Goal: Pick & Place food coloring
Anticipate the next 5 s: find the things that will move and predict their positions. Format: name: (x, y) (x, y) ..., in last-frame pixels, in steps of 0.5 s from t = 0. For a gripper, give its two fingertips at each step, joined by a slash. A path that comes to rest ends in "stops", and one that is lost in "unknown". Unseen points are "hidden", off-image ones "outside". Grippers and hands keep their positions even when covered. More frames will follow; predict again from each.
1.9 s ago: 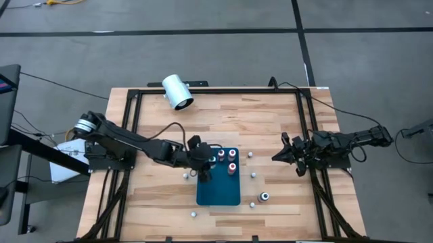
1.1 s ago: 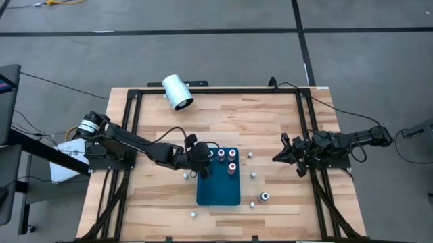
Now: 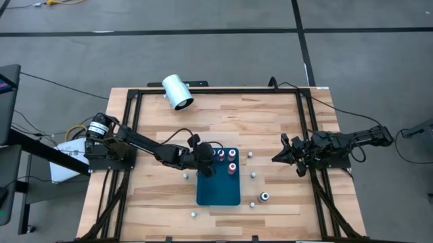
robot's left gripper: (213, 149)/(215, 154) (212, 148)/(215, 154) (212, 149)/(214, 154) (210, 148)/(215, 155) (208, 146)/(213, 155) (207, 142)/(212, 152) (198, 143)/(202, 154) (193, 143)/(198, 153) (186, 142)/(190, 153) (177, 146)/(180, 156) (175, 152)/(177, 161)

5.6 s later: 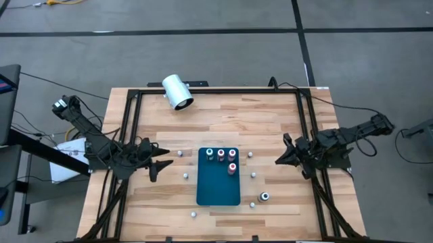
robot's right gripper: (275, 163)/(275, 163) (278, 182)/(278, 182) (282, 194)/(282, 194) (277, 188)/(277, 188) (277, 189)/(277, 187) (274, 199)/(273, 193) (273, 200)/(273, 194) (273, 200)/(273, 194) (272, 202)/(272, 190) (267, 194)/(268, 178) (265, 194)/(267, 179)

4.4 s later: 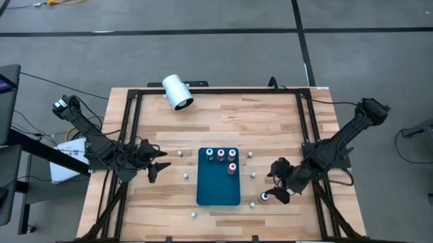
robot's right gripper: (266, 192)/(268, 177) (265, 196)/(267, 180) (270, 201)/(269, 184) (267, 204)/(267, 187) (266, 205)/(268, 189) (267, 207)/(269, 191) (266, 205)/(268, 190) (266, 204)/(268, 191) (266, 204)/(268, 191) (266, 202)/(268, 193) (266, 200)/(267, 195)

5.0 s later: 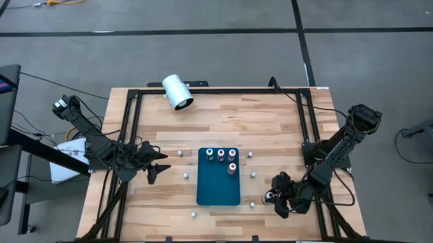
blue food coloring bottle: (268, 198) (265, 193) (252, 178) (234, 167) (217, 165) (213, 169) (210, 169) (212, 170) hidden (212, 170) (212, 170)
robot's right gripper: (266, 200)/(267, 195) (264, 195)/(264, 190) (255, 180)/(254, 173) (233, 170)/(233, 162) (213, 168)/(215, 161) (210, 173)/(212, 167) (205, 173)/(207, 167) (211, 173)/(213, 167) stops

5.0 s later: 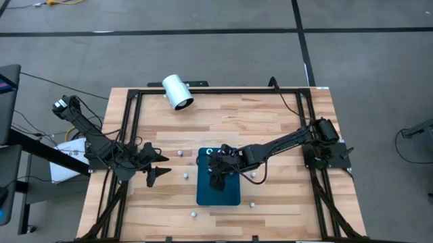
robot's right gripper: (209, 173)/(212, 165) (209, 173)/(212, 165) (208, 169)/(209, 160) (230, 170)/(231, 161) (237, 160)/(239, 150) (248, 157)/(251, 148) (254, 159)/(257, 151) stops

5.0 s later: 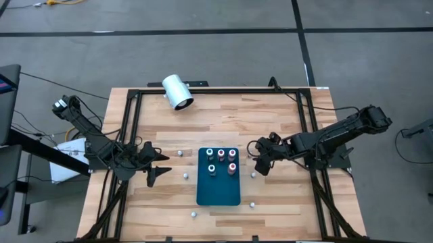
small red food coloring bottle: (250, 155) (250, 155) hidden hidden hidden hidden hidden (249, 180) (247, 186) (240, 188) (232, 189)
robot's right gripper: (254, 159)/(258, 149) (250, 158)/(254, 149) (246, 159)/(251, 150) (247, 158)/(251, 152) (249, 155)/(250, 153) (249, 155)/(249, 154) (250, 155)/(251, 153) (251, 174)/(251, 172) (247, 187)/(247, 185) (245, 187)/(244, 185) (231, 191)/(231, 189)

